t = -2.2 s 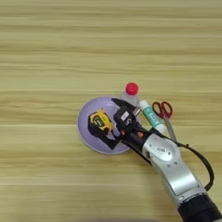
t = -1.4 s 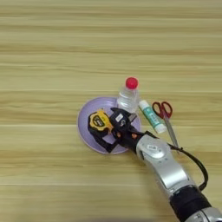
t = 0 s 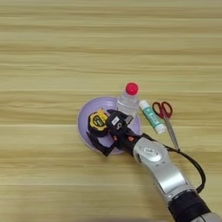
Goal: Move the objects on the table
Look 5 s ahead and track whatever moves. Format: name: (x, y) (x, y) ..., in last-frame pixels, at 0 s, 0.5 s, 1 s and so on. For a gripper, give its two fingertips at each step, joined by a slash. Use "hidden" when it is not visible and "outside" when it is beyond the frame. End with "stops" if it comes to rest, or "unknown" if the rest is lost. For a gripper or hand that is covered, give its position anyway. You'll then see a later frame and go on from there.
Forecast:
yellow and black tape measure: (100, 123) (100, 123) (100, 123) (100, 123) (100, 123) (100, 123) (100, 123) (99, 123) (99, 123) (99, 121) (97, 119)
black robot gripper: (86, 132)/(107, 110) (86, 132)/(108, 111) (87, 132)/(108, 112) (87, 133)/(108, 113) (87, 133)/(108, 113) (88, 132)/(108, 114) (89, 132)/(107, 115) (89, 130)/(106, 116) (88, 129)/(105, 116) (88, 127)/(105, 114) (86, 124)/(104, 111)

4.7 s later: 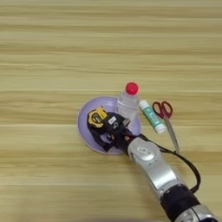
yellow and black tape measure: (99, 120) (97, 118) (94, 112) (92, 107) (94, 99) (95, 88) (101, 77) (117, 66) (141, 54) (162, 52) (177, 66)
black robot gripper: (87, 125)/(105, 113) (85, 123)/(104, 110) (82, 117)/(102, 104) (81, 112)/(101, 98) (82, 104)/(103, 90) (82, 92)/(105, 78) (87, 81)/(112, 66) (102, 68)/(128, 55) (125, 55)/(153, 44) (146, 52)/(175, 43) (163, 64)/(190, 58)

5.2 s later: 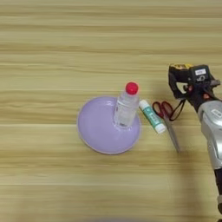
yellow and black tape measure: (183, 74) (192, 104) (188, 117) (188, 117) (188, 118) (188, 120) (188, 121) (189, 121) (189, 121) (189, 121) hidden
green and white glue stick: (152, 117) (152, 117) (152, 117) (152, 117) (152, 117) (151, 117) (149, 118) (145, 119) (143, 120) stops
black robot gripper: (170, 71)/(195, 67) (180, 103)/(203, 99) (176, 115)/(199, 110) (174, 111)/(198, 107) (172, 111)/(199, 107) (168, 119)/(203, 113) (168, 115)/(205, 109) (170, 105)/(205, 100) (169, 90)/(202, 86) (162, 67)/(194, 64) (138, 65)/(169, 57)

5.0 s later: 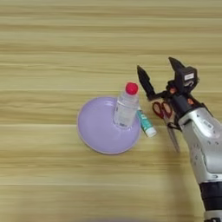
clear bottle with red cap: (127, 107) (127, 107) (127, 107) (127, 107) (128, 107) (128, 106) (121, 107) (110, 109) (99, 113) (95, 116) (95, 116)
black robot gripper: (138, 65)/(169, 57) (117, 80)/(146, 68) (113, 93)/(140, 82) (114, 94)/(138, 85) (115, 96)/(137, 89) (116, 96)/(136, 90) (108, 98)/(128, 91) (97, 101)/(117, 93) (86, 105)/(106, 97) (81, 109)/(101, 101) (80, 110)/(102, 101)

